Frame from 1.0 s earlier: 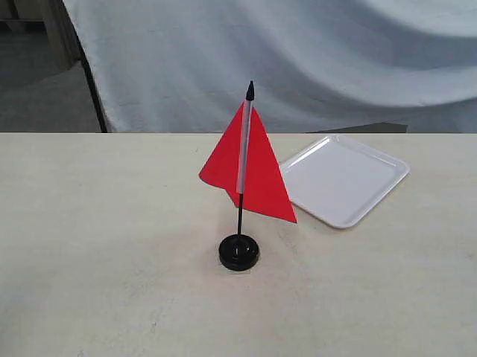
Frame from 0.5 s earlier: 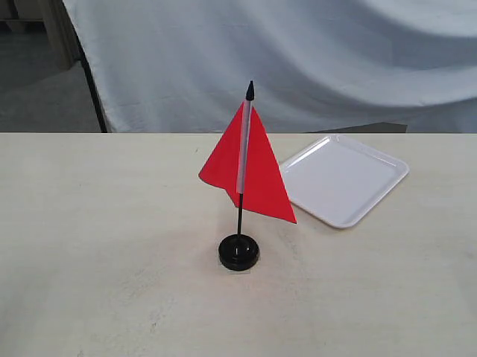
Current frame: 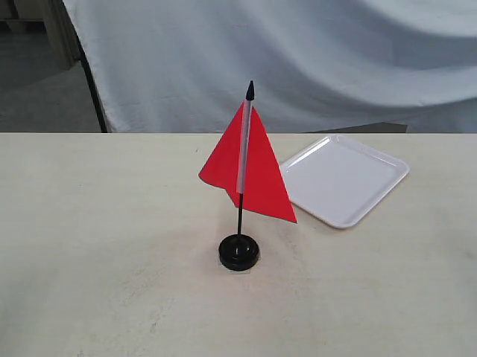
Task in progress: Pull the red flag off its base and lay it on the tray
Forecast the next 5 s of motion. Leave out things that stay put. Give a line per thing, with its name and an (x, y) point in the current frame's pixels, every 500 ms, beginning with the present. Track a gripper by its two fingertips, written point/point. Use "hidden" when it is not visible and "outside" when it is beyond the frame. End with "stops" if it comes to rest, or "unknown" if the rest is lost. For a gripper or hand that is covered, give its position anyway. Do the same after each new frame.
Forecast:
red flag on a pole: (247, 167) (246, 166) (245, 165) (243, 163) (231, 142) (291, 85) (369, 110) (346, 159) (341, 170) stops
robot's right gripper: outside (305, 200)/(305, 200) (266, 218)/(274, 212) (238, 207)/(274, 184) (229, 184)/(231, 183) (284, 84)/(286, 84) (336, 106)/(337, 107) (324, 156)/(328, 160) (327, 131)/(362, 150) (455, 142)/(455, 142) outside

